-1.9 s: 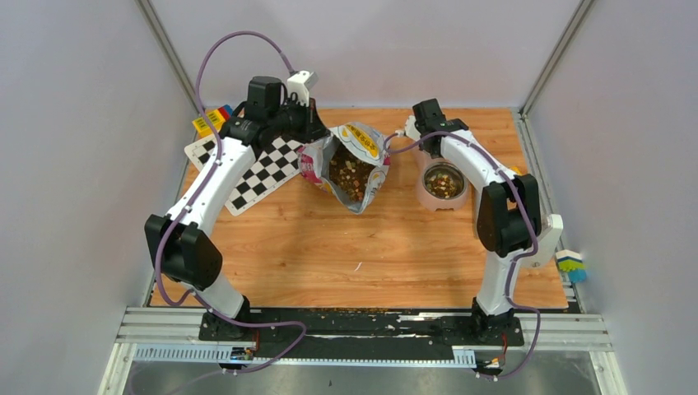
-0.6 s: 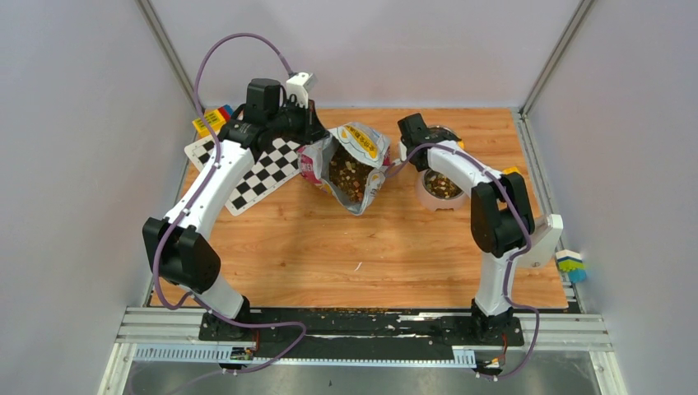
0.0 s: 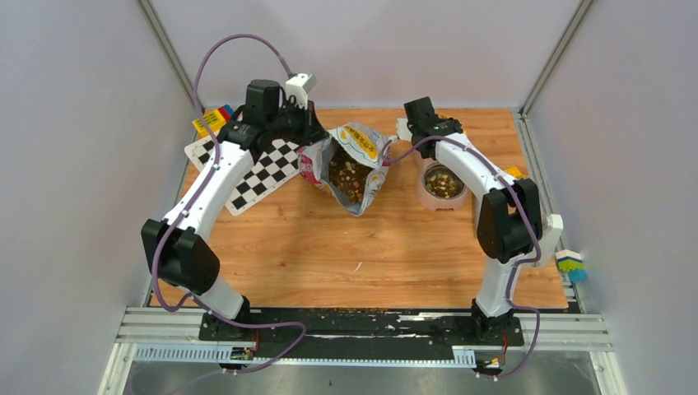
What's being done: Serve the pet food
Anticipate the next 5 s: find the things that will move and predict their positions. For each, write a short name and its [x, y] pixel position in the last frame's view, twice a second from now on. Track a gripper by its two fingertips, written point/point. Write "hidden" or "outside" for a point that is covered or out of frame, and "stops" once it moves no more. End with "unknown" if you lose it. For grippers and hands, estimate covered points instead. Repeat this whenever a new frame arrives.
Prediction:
yellow scoop: [438, 127] hidden [425, 131] [416, 138] [407, 146] [404, 150] stops
robot's right gripper: [459, 134]/[460, 127] [463, 134]/[470, 129] [428, 143]/[435, 141] [410, 149]/[417, 148] [401, 155]/[408, 154] [401, 161]/[408, 160] [401, 165]/[407, 164] [399, 172]/[408, 171] [396, 167]/[418, 164] [389, 140]/[414, 130] [383, 166]/[397, 139]

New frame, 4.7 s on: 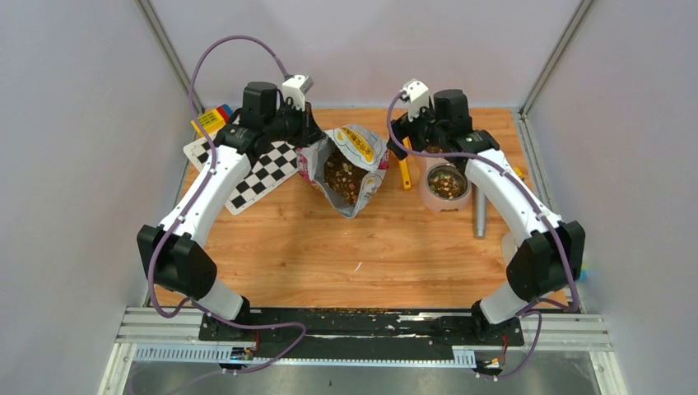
pet food bag: [345, 168] [345, 168] [345, 168] [345, 168] [344, 168] [344, 167] [343, 162] [343, 156] stops
robot's left gripper: [324, 135]/[324, 135] [324, 135]/[324, 135] [324, 135]/[324, 135] [324, 135]/[324, 135] [324, 136]/[324, 136] [322, 135]/[326, 136] [310, 129]/[333, 138] [297, 114]/[317, 140] [287, 156]/[299, 183] [289, 140]/[303, 166] [305, 148]/[314, 167]
robot's right gripper: [387, 145]/[409, 129] [377, 175]/[384, 145] [371, 188]/[371, 160] [370, 188]/[370, 164] [367, 174]/[366, 169] [368, 171]/[368, 170] [375, 162]/[375, 160] [384, 151]/[384, 149] [384, 143]/[385, 141] stops

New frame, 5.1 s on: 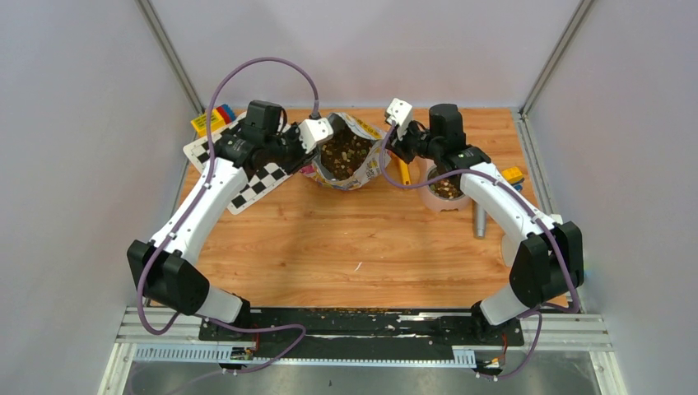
pet food bag: [345, 153] [345, 154] [349, 159] [356, 167] [367, 168] stops
robot's left gripper: [308, 154]/[313, 164] [309, 157]/[309, 159] [307, 150]/[307, 150] [309, 137]/[309, 137] [293, 117]/[293, 117] [303, 151]/[316, 166] [318, 167]/[327, 181] [326, 187]/[336, 205] [326, 169]/[339, 189] [336, 170]/[346, 184] [336, 174]/[336, 174]
robot's right gripper: [384, 144]/[385, 142] [384, 144]/[385, 143] [385, 141]/[386, 140] [399, 134]/[400, 134] [415, 135]/[415, 135] stops

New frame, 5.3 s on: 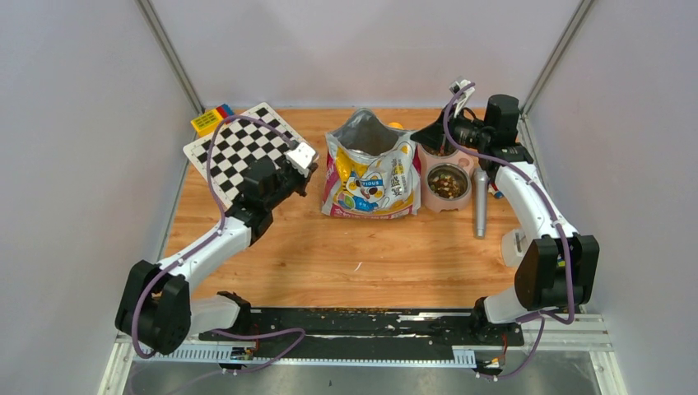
pet food bag: [371, 167] [371, 167] [371, 167] [370, 170] [370, 173] [371, 175] [371, 177] [366, 173] [364, 175] [363, 177] [360, 179]
robot's left gripper: [317, 165]/[317, 165] [333, 173]/[343, 187] [340, 171]/[349, 186] [325, 164]/[336, 181] [318, 140]/[334, 164] [329, 138]/[341, 164] [339, 157]/[339, 157] [323, 150]/[323, 150] [322, 152]/[322, 152] [320, 154]/[320, 154] [317, 156]/[317, 156]
robot's right gripper: [410, 136]/[411, 135] [410, 136]/[411, 135] [410, 136]/[410, 135] [409, 137]/[410, 136] [402, 146]/[405, 141] [401, 146]/[402, 145] [402, 145]/[403, 144] [380, 147]/[383, 123] [336, 156]/[335, 127] [330, 161]/[329, 135] [330, 153]/[329, 142]

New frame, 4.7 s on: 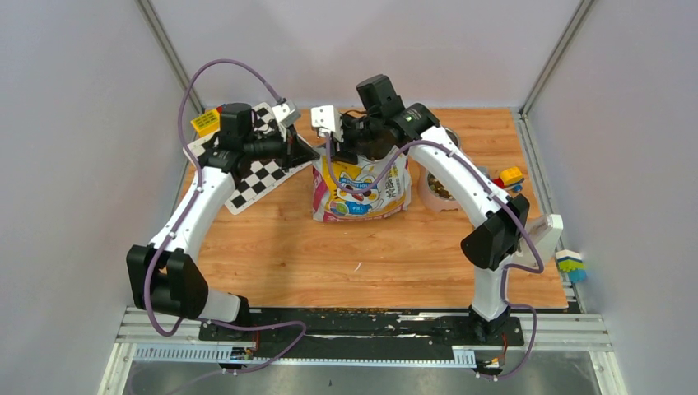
robot's left gripper: [318, 155]/[318, 155] [315, 156]/[315, 156] [313, 152]/[315, 155] [314, 130]/[320, 152] [314, 131]/[322, 154] [321, 144]/[327, 158] [326, 153]/[326, 153] [324, 159]/[324, 159] [322, 162]/[322, 162] stops
robot's right gripper: [330, 158]/[329, 137] [330, 151]/[330, 147] [330, 152]/[330, 150] [331, 151]/[331, 150] [330, 152]/[330, 151] [329, 152]/[329, 151] [329, 152]/[329, 150] [339, 155]/[339, 126] [367, 155]/[366, 123] [399, 139]/[400, 105] [397, 153]/[395, 122]

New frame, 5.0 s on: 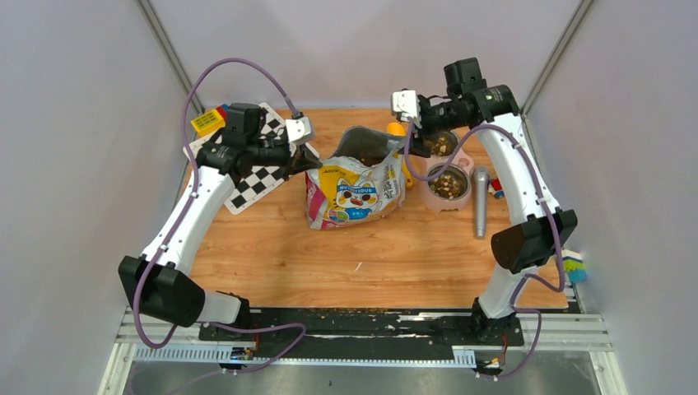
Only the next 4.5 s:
pet food bag: [356, 181] [356, 181] [356, 183] [356, 187] [356, 189] [351, 187] [345, 185] stops
robot's left gripper: [321, 165]/[321, 165] [321, 165]/[321, 165] [319, 165]/[319, 165] [310, 162]/[310, 162] [310, 164]/[310, 164] [301, 161]/[301, 161] [294, 161]/[294, 161] stops
robot's right gripper: [398, 153]/[396, 121] [386, 154]/[384, 139] [389, 146]/[389, 144] [399, 146]/[399, 144] [402, 152]/[402, 150] [416, 153]/[415, 138] [409, 157]/[407, 129] [383, 166]/[380, 141] [383, 158]/[381, 144] [387, 155]/[387, 154]

